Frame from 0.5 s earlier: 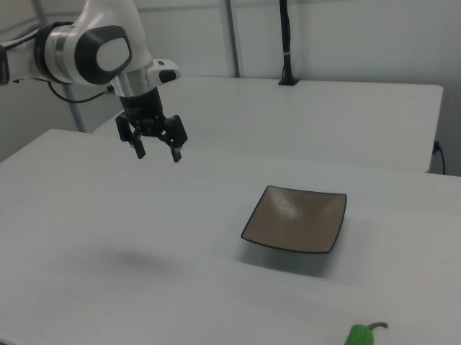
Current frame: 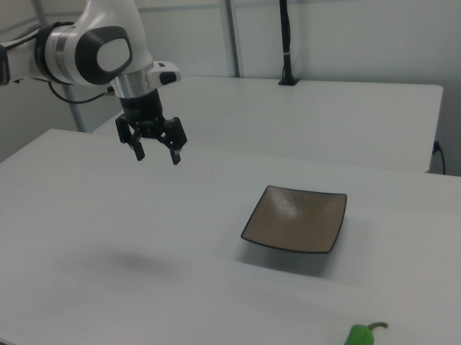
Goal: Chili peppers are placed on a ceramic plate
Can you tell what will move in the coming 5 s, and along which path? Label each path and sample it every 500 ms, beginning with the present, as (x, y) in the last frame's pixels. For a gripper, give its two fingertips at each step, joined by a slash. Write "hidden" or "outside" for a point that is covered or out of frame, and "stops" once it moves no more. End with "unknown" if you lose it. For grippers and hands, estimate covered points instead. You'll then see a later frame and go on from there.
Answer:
green chili pepper: (359, 339) (359, 339) (359, 339) (359, 339) (359, 339) (359, 339) (356, 339) (352, 338) (347, 338) (335, 304) (317, 250)
gripper: (177, 162)/(144, 159) (179, 163)/(146, 160) (206, 167)/(172, 168) (242, 185)/(207, 185) (280, 216)/(244, 212) (328, 268)/(289, 260) (363, 317)/(321, 305) outside/(333, 340) outside (352, 316)/(337, 307) (332, 248)/(320, 239)

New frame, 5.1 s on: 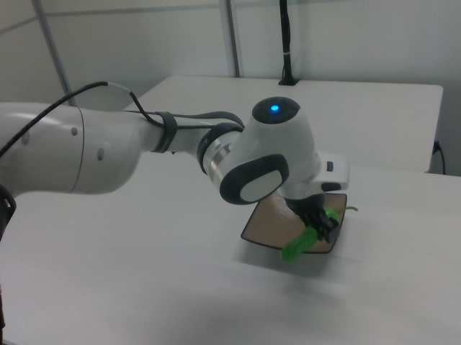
green chili pepper: (312, 235) (305, 228) (297, 221) (294, 218) stops
gripper: (325, 239)/(313, 230) (298, 215)/(289, 204) (306, 214)/(288, 187) (292, 210)/(272, 187) (238, 203)/(213, 189) (186, 187)/(158, 176) (148, 172)/(118, 167) (146, 176)/(117, 171) (148, 176)/(119, 171) (155, 170)/(126, 164) (154, 168)/(127, 162)

